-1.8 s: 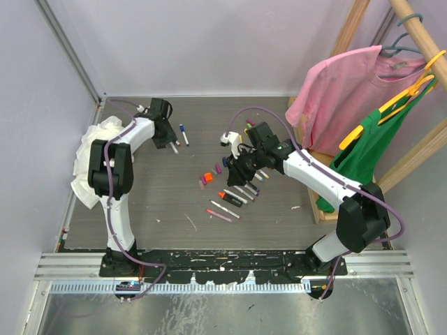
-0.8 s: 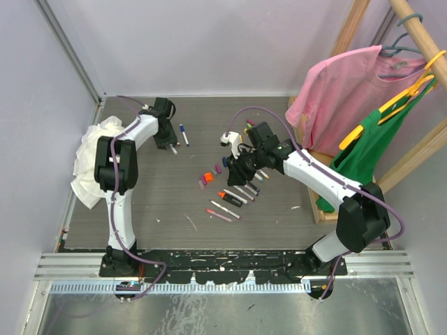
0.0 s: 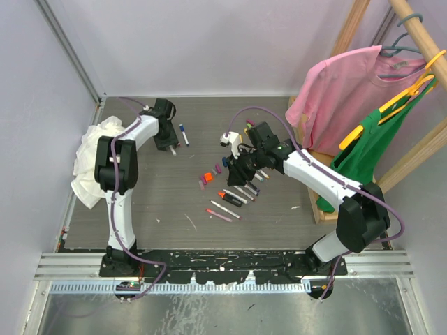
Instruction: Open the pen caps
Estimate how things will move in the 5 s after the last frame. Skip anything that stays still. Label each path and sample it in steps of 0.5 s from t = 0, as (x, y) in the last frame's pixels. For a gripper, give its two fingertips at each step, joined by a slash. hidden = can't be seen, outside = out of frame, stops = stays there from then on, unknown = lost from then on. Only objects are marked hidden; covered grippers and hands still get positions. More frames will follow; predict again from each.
white marker with grey tip: (170, 143) (168, 144) (162, 155) (192, 163) (218, 171) (228, 176) (233, 177) (233, 178) (233, 178) (234, 183) (235, 188)
translucent grey cap: hidden hidden hidden hidden (217, 155) (227, 160) (231, 162) (231, 163) (229, 163) (229, 168) hidden
robot's left gripper: (166, 150)/(175, 147) (168, 150)/(170, 149) (162, 160)/(165, 159) (186, 165)/(189, 165) (220, 176)/(222, 176) (229, 179)/(231, 180) (233, 182)/(235, 183) (233, 182)/(235, 183) (224, 182)/(237, 191) (210, 167)/(221, 174) (229, 170)/(234, 172)
robot's right gripper: (229, 184)/(231, 179) (228, 184)/(231, 179) (228, 186)/(230, 181) (232, 179)/(235, 173) (232, 177)/(233, 169) (232, 177)/(233, 170) (231, 174)/(232, 171) (230, 178)/(230, 176) (230, 178)/(230, 176) (231, 184)/(231, 183) (233, 188)/(232, 186)

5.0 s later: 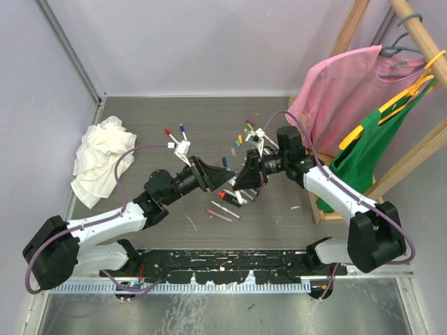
white marker with grey tip: (235, 188) (235, 190) (233, 185) (225, 189) (216, 205) (211, 217) (212, 219) stops
robot's left gripper: (230, 171)/(234, 172) (234, 173)/(234, 173) (228, 167)/(229, 167) (203, 145)/(204, 145) (158, 126)/(159, 126) (168, 187)/(169, 186) (168, 196)/(169, 195) (168, 196)/(169, 195) (173, 196)/(174, 195) (179, 199)/(180, 198) (194, 195)/(195, 194)
robot's right gripper: (232, 188)/(232, 186) (233, 189)/(232, 187) (228, 192)/(227, 188) (221, 194)/(221, 193) (214, 209)/(214, 207) (212, 225)/(213, 223) (214, 224)/(215, 221) (214, 224)/(216, 219) (213, 224)/(216, 217) (221, 195)/(223, 188) (224, 189)/(227, 182)

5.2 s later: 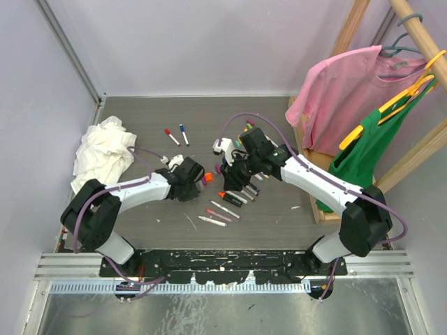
white marker with red tip: (173, 138) (173, 138) (173, 138) (173, 138) (173, 138) (173, 138) (179, 141) (189, 147) (208, 159) (226, 170) (231, 172)
red cap: (167, 131) (167, 131) (167, 131) hidden hidden hidden hidden (186, 138) (205, 149) (222, 159) (228, 161)
robot's left gripper: (192, 197)/(195, 196) (187, 196)/(196, 193) (171, 169)/(187, 161) (170, 143)/(181, 136) (169, 147)/(180, 142) (172, 144)/(175, 143) (171, 150)/(172, 150) (199, 166)/(200, 166) (221, 176)/(222, 177) (229, 178)/(229, 178) (232, 181)/(233, 181)
robot's right gripper: (224, 189)/(227, 182) (225, 188)/(228, 181) (228, 185)/(231, 178) (229, 184)/(232, 178) (229, 184)/(232, 178) (229, 184)/(232, 178) (229, 184)/(232, 178) (234, 180)/(235, 171) (234, 182)/(234, 171) (233, 180)/(233, 169) (233, 178)/(232, 170)

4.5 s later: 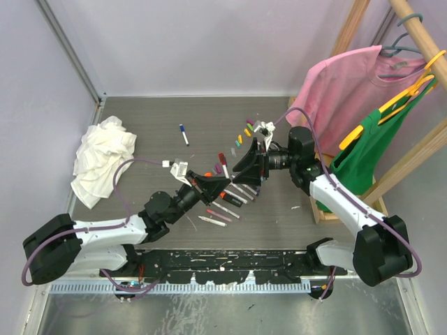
white marker with red tip: (226, 170) (230, 172) (235, 174) (235, 173) (236, 174) (237, 176) (237, 178) (236, 178) (234, 176) (220, 203) (213, 228)
red cap: (222, 159) (227, 161) (232, 163) (233, 162) (232, 162) (231, 165) (231, 166) (225, 157) (210, 133) (186, 143) (171, 191)
robot's left gripper: (228, 178)/(229, 178) (232, 180)/(233, 181) (238, 183)/(239, 183) (239, 182)/(240, 183) (230, 178)/(242, 188) (212, 164)/(224, 175) (230, 164)/(234, 168) (234, 166)/(234, 167) (222, 146)/(223, 146) (183, 133)/(183, 133) (167, 190)/(169, 189)
robot's right gripper: (233, 180)/(233, 169) (233, 178)/(232, 170) (233, 177)/(232, 172) (233, 176)/(233, 174) (233, 175)/(233, 174) (234, 176)/(234, 175) (234, 180)/(234, 179) (234, 180)/(234, 179) (229, 170)/(230, 169) (217, 200)/(218, 199) (210, 230)/(210, 229)

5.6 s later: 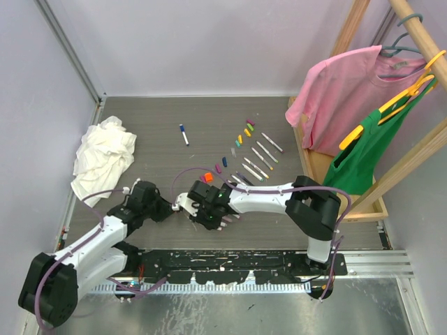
robot's left gripper: (175, 209)/(175, 208) (176, 209)/(177, 208) (178, 210)/(179, 209) (185, 207)/(186, 206) (182, 209)/(188, 203) (170, 193)/(189, 182) (168, 145)/(189, 134) (176, 141)/(190, 137) (181, 141)/(186, 140) (181, 143)/(182, 143) (184, 140)/(185, 140)
robot's right gripper: (209, 227)/(209, 226) (209, 229)/(210, 223) (206, 220)/(207, 214) (220, 190)/(222, 185) (221, 191)/(223, 185) (223, 189)/(225, 183) (229, 184)/(232, 179) stops

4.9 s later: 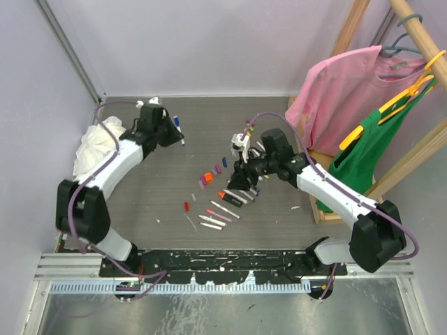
white marker with blue tip: (180, 133) (217, 173) (231, 176) (235, 174) (238, 176) (238, 179) (238, 182) (238, 183) (239, 184) (238, 183) (235, 182)
blue cap: (176, 121) (215, 160) (228, 162) (231, 161) (232, 163) (232, 165) (231, 168) (231, 169) (231, 170) (230, 170) (227, 168)
robot's left gripper: (182, 138)/(183, 137) (217, 177)/(217, 177) (233, 178)/(234, 178) (237, 178)/(237, 178) (239, 179)/(240, 179) (238, 178)/(239, 178) (226, 175)/(236, 186) (218, 167)/(229, 169) (228, 170)/(235, 170) (234, 169)/(235, 169) (227, 166)/(228, 166)
robot's right gripper: (228, 186)/(231, 178) (233, 176)/(236, 166) (232, 179)/(234, 170) (232, 176)/(233, 171) (232, 173)/(233, 170) (232, 173)/(232, 172) (232, 177)/(232, 175) (233, 183)/(233, 181) (233, 184)/(233, 182) (233, 183)/(233, 182) (229, 187)/(229, 185)

